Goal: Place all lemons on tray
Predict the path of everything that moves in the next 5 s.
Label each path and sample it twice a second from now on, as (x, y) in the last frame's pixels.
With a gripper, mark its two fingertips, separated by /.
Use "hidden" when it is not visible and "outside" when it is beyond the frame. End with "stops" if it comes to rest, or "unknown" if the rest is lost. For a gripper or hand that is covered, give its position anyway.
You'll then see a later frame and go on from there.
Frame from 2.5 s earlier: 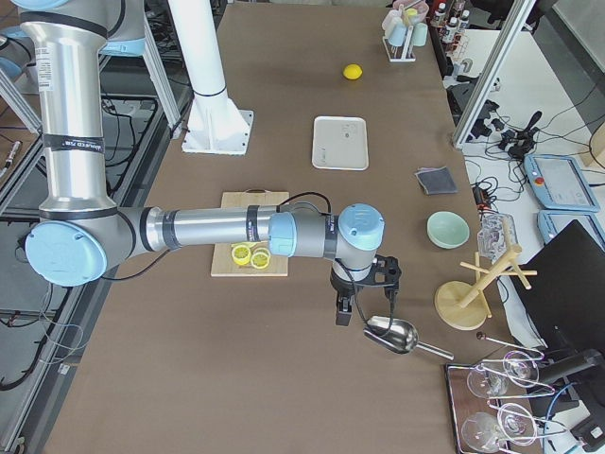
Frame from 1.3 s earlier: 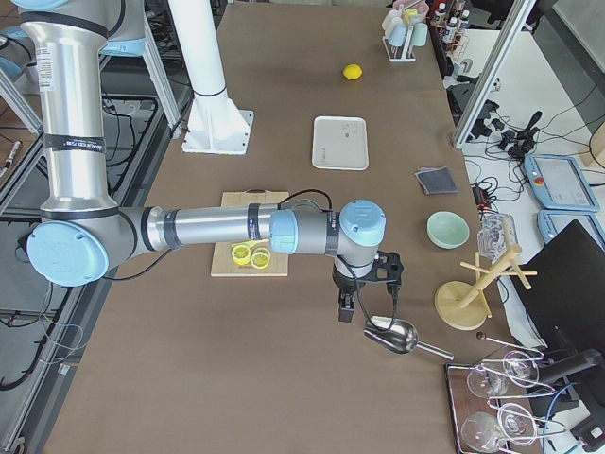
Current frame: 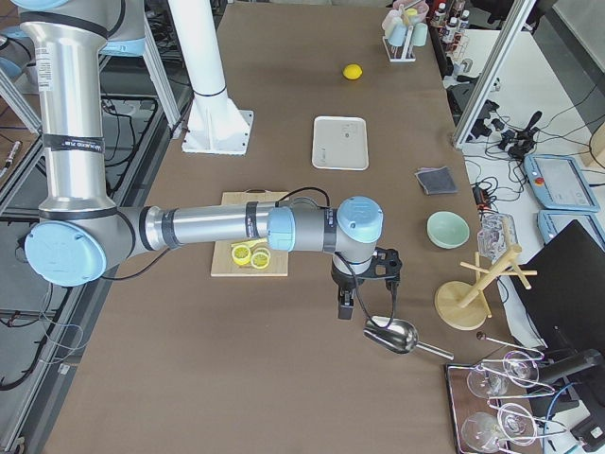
robot's left gripper: outside outside outside outside outside outside outside (346, 4)/(345, 11) (345, 17)/(344, 23) (345, 21)/(344, 28) (346, 22)/(345, 28)
robot's right gripper: (344, 280)/(343, 313) (344, 278)/(343, 311) (347, 275)/(347, 308) (353, 263)/(354, 295) (363, 235)/(370, 263) (357, 201)/(370, 224) (356, 196)/(369, 216) (355, 201)/(367, 220) (356, 210)/(368, 230) (358, 218)/(369, 237) (358, 218)/(366, 233)

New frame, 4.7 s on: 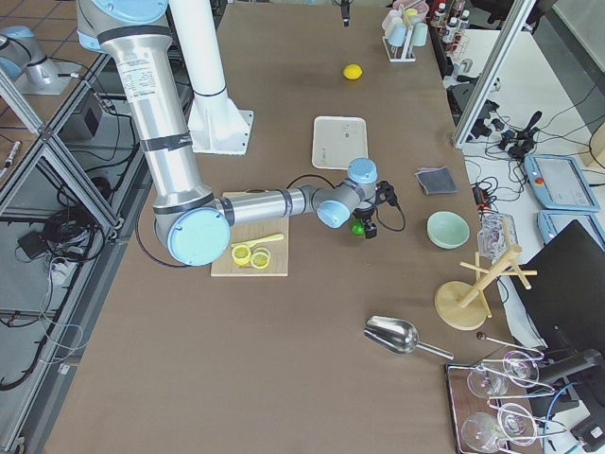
green lemon: (360, 226) (361, 215) (362, 190) (362, 170) (361, 159) (356, 152) (350, 149) (346, 147) stops
robot's left gripper: (346, 22)/(344, 28) (346, 24)/(345, 30) (350, 39)/(347, 45) (351, 56)/(346, 65) (351, 62)/(346, 71) (354, 65)/(348, 75) (352, 68)/(347, 78) (352, 73)/(348, 80) (353, 84)/(351, 90) (347, 102)/(346, 107) (342, 117)/(341, 123)
robot's right gripper: (358, 217)/(369, 237) (359, 212)/(365, 224) (361, 178)/(366, 190) (363, 163)/(367, 176) (364, 153)/(366, 166) (357, 147)/(360, 160) (350, 145)/(353, 157) (347, 142)/(349, 153) (348, 141)/(350, 152) (346, 140)/(348, 151) (342, 142)/(344, 153)

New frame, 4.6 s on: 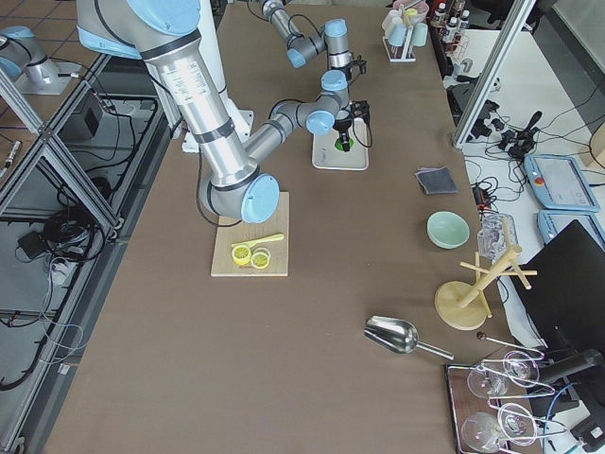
robot's left gripper: (345, 106)/(345, 112) (342, 118)/(341, 124) (342, 119)/(340, 125) (342, 117)/(340, 126) (351, 104)/(348, 113) (366, 71)/(362, 80) (358, 42)/(353, 51) (355, 7)/(349, 15) outside stops
robot's right gripper: (345, 140)/(347, 151) (342, 143)/(344, 153) (343, 147)/(345, 157) (344, 142)/(347, 156) (365, 133)/(367, 151) (380, 155)/(383, 175) (378, 195)/(387, 216) (350, 223)/(364, 247) (326, 263)/(336, 295) (323, 281)/(332, 315) (324, 292)/(332, 326)

